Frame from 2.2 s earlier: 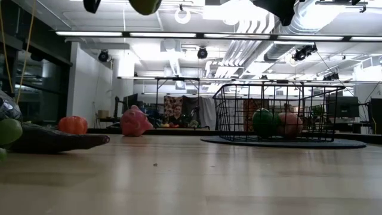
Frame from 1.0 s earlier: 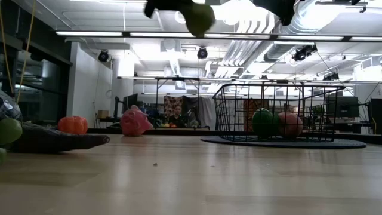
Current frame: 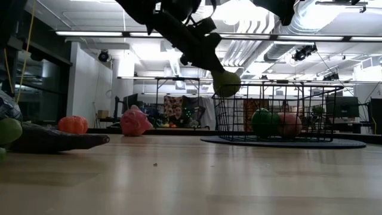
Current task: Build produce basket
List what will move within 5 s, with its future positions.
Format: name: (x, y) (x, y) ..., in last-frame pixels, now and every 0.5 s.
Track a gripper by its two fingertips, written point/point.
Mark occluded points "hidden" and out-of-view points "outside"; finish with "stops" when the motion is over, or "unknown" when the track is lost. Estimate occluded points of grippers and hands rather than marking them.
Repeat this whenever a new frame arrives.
yellow-green pear: (226, 83) (232, 96) (240, 121) (255, 124) (258, 124) stops
dark green round fruit: (266, 123) (266, 123) (267, 124) (279, 125) (285, 126) (289, 126) stops
robot's left gripper: (218, 72)/(222, 71) (225, 83)/(229, 83) (222, 84)/(229, 85) (209, 33)/(217, 30) outside outside outside outside outside outside outside
robot's right gripper: outside/(254, 1) outside/(254, 3) outside/(254, 3) outside/(254, 3) outside/(254, 3) outside/(254, 1) outside outside outside/(273, 23) outside outside

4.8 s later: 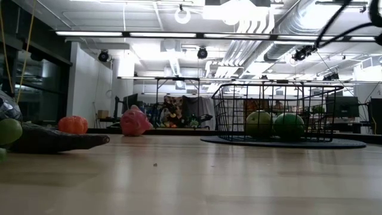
red bell pepper: hidden hidden hidden hidden hidden (208, 12) hidden hidden (241, 48) (244, 100) (244, 111)
robot's right gripper: outside outside outside outside (256, 11)/(252, 38) outside/(217, 3) outside outside (240, 49)/(251, 58) (238, 101)/(248, 103) (239, 110)/(245, 109)

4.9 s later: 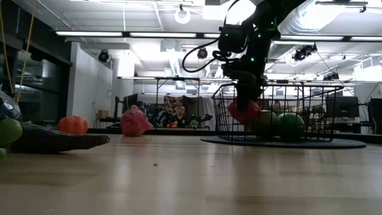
red bell pepper: (244, 111) (242, 110) (238, 126) stops
robot's left gripper: outside outside outside outside outside outside outside outside (98, 19)/outside outside outside
robot's right gripper: (240, 110)/(246, 110) (238, 110)/(242, 109) (240, 108)/(243, 106) (251, 44)/(259, 59) outside/(254, 22) outside/(252, 16) outside/(252, 16) outside/(252, 17) stops

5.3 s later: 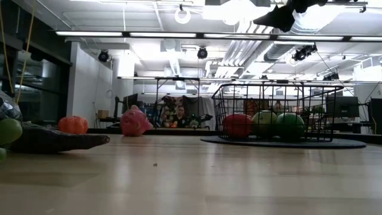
white radish with green leaves: hidden hidden hidden hidden hidden hidden (13, 123) (27, 76) (82, 13) (154, 3) (186, 4)
long dark tapered vegetable: (51, 139) (51, 139) (51, 139) (51, 139) (53, 139) (56, 139) stops
robot's left gripper: outside outside outside outside outside outside outside outside (93, 25)/(102, 13) outside outside
robot's right gripper: outside/(254, 22) outside/(254, 22) outside/(254, 23) outside/(254, 23) outside/(254, 23) outside/(254, 24) (260, 1)/(255, 25) (260, 1)/(255, 26) (260, 1)/(255, 25) outside outside/(231, 3)

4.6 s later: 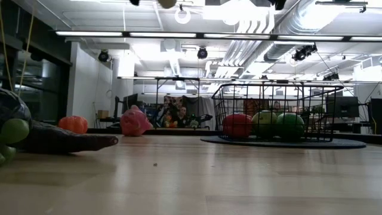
white radish with green leaves: (167, 1) (191, 5) (204, 6) (217, 8) (224, 9) (231, 10) (238, 11) (280, 23) (271, 42) (259, 71) (249, 78)
robot's left gripper: outside (201, 2)/outside (218, 6)/outside (226, 8)/outside (225, 8)/outside (224, 12)/outside (206, 13)/outside outside outside stops
robot's right gripper: outside outside/(225, 2) outside/(216, 9) outside/(214, 10) outside outside outside (264, 8)/(265, 12) (262, 29)/(264, 33) (257, 65)/(260, 68) (240, 69)/(242, 71)

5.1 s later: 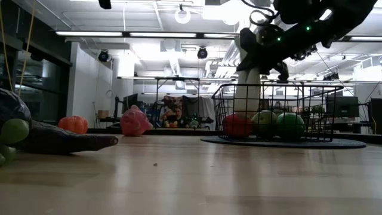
white radish with green leaves: (247, 79) (244, 88) (239, 99) (238, 102) (234, 105) (234, 106) stops
robot's left gripper: outside outside outside outside outside outside outside outside outside outside (64, 41)/(61, 22)
robot's right gripper: (237, 70)/(239, 71) (231, 79)/(233, 80) (224, 86)/(227, 89) (220, 86)/(226, 95) (223, 82)/(228, 85) (268, 73)/(268, 75) (272, 23)/(272, 35) stops

